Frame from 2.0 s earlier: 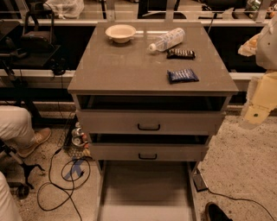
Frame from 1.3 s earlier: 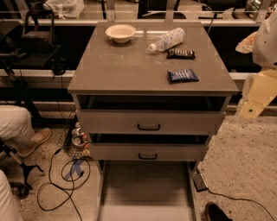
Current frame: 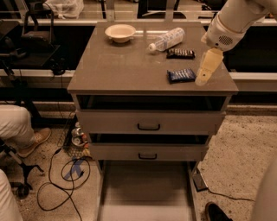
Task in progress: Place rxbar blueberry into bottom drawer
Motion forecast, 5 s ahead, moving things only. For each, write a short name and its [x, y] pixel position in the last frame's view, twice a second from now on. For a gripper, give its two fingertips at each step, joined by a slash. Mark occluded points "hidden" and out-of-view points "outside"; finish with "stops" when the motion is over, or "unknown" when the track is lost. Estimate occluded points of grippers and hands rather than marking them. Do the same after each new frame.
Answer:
blue rxbar blueberry snack bar: [183, 76] [183, 76] [183, 76] [183, 76] [183, 76] [183, 76] [183, 73] [186, 71] [194, 66] [201, 90] [199, 107]
robot gripper: [200, 83]/[199, 72] [190, 84]/[190, 70] [183, 85]/[184, 70] [178, 86]/[180, 69] [176, 87]/[178, 69] [176, 85]/[178, 70] [177, 79]/[178, 72] [179, 76]/[181, 70] [187, 72]/[187, 66] [194, 95]/[195, 89] [191, 111]/[192, 105]

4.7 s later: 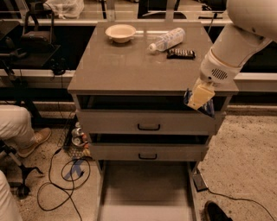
blue rxbar blueberry snack bar: [199, 103] [198, 109] [196, 126] [192, 151] [190, 160] [188, 163] [184, 171] [175, 184] [167, 190] [160, 196] [153, 201]
robot gripper: [192, 107]/[192, 101] [191, 113]/[191, 107] [189, 129]/[190, 123] [185, 152]/[186, 147] [183, 161]/[184, 156] [181, 164]/[182, 159] [177, 171]/[177, 166] [169, 183]/[169, 179] [161, 189]/[162, 185] [154, 193]/[155, 189] [148, 198]/[148, 194]

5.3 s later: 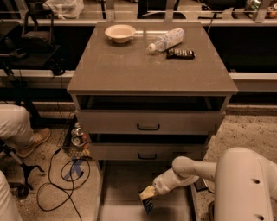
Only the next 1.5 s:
blue rxbar blueberry snack bar: [146, 201] [139, 201] [132, 201] [125, 202]
robot gripper: [141, 199]/[142, 195] [134, 199]/[134, 195] [128, 199]/[129, 195] [123, 200]/[125, 194]

